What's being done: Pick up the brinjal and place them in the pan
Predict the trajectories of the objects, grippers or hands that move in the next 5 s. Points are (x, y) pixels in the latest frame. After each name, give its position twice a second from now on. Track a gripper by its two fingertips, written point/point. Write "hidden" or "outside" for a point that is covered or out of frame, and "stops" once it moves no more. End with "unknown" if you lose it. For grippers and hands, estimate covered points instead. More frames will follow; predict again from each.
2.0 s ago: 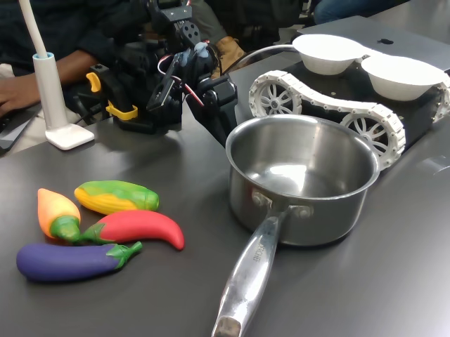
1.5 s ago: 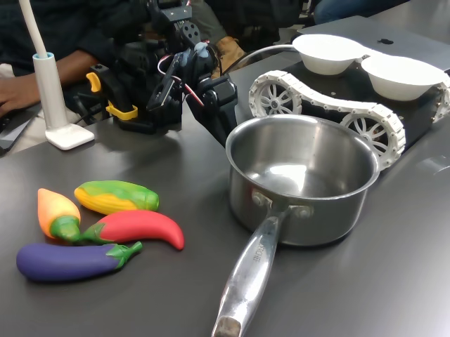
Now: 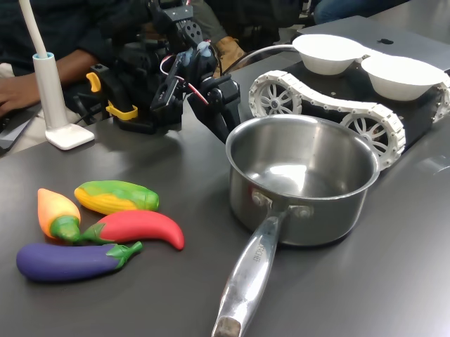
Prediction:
black robot gripper: (238, 147)/(235, 149) (237, 140)/(234, 142) (220, 121)/(217, 122) (190, 101)/(188, 101) (154, 100)/(153, 99) (131, 111)/(131, 110) (118, 131)/(119, 129) (102, 149)/(107, 148) (78, 161)/(89, 163) (58, 182)/(74, 184) (49, 207)/(66, 205)

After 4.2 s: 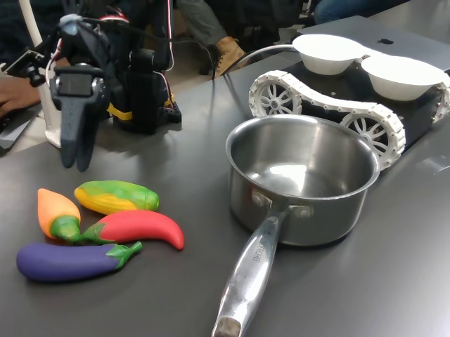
orange toy carrot: (58, 216) (58, 216) (58, 216) (58, 216) (58, 216) (58, 218) (56, 220) (51, 219) (48, 219) stops
red toy chili pepper: (136, 227) (136, 227) (136, 227) (136, 227) (136, 227) (136, 227) (136, 227) (143, 230) stops
black robot gripper: (68, 166)/(82, 169) (51, 193)/(68, 194) (47, 217)/(64, 211) (45, 232)/(61, 223) (41, 239)/(58, 228) (34, 249)/(53, 237) (32, 263)/(51, 249) (52, 265)/(65, 248) (60, 271)/(72, 249) (60, 278)/(72, 252) (63, 279)/(74, 253)

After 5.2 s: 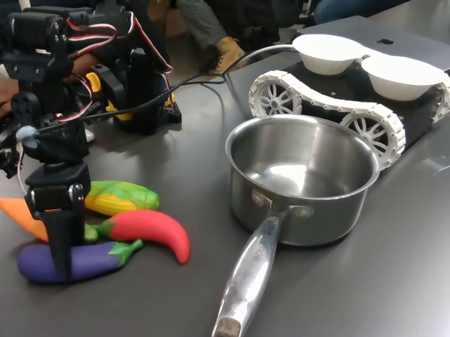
purple toy brinjal: (75, 262) (79, 254) (81, 248) (83, 243) (73, 235) (49, 216) (41, 179) (58, 121) (107, 66) (192, 26) (255, 26)
red toy chili pepper: (146, 230) (150, 227) (151, 224) stops
black robot gripper: (65, 279)/(75, 253) (81, 274)/(86, 247) (83, 265)/(87, 241) (85, 256)/(88, 236) (72, 247)/(77, 228) (46, 228)/(55, 211) (35, 190)/(48, 175) (52, 130)/(64, 120) (105, 70)/(111, 68) (202, 23)/(196, 31) (271, 21)/(255, 32)

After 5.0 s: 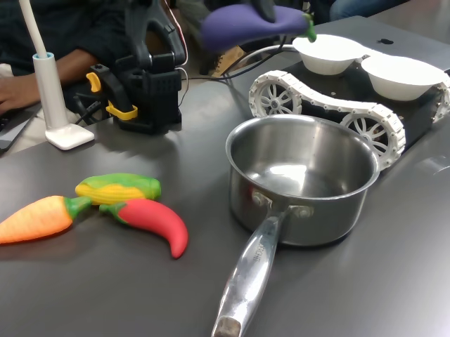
purple toy brinjal: (255, 26) (284, 32) (296, 65) (297, 89) (294, 99) (290, 105) (286, 111) (293, 145) (302, 196) stops
black robot gripper: (271, 21)/(255, 32) (304, 27)/(284, 39) (314, 61)/(294, 71) (316, 86)/(296, 94) (312, 97)/(292, 103) (308, 103)/(289, 109) (305, 110)/(285, 115) (315, 101)/(290, 121) (320, 85)/(296, 117) (315, 67)/(297, 93) (301, 65)/(296, 67)

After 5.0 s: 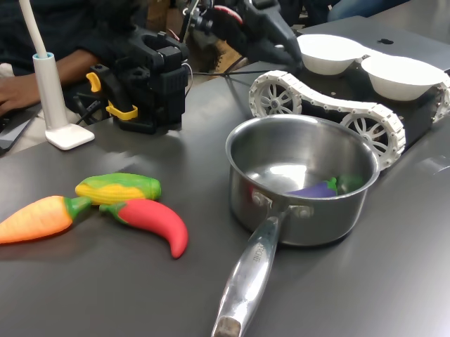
black robot gripper: (301, 65)/(296, 67) (291, 61)/(289, 64) (280, 72)/(278, 76) (269, 92)/(266, 95) (260, 106)/(257, 108) (256, 114)/(252, 117) (250, 125)/(246, 127) (244, 136)/(241, 138) (241, 142)/(238, 143) stops

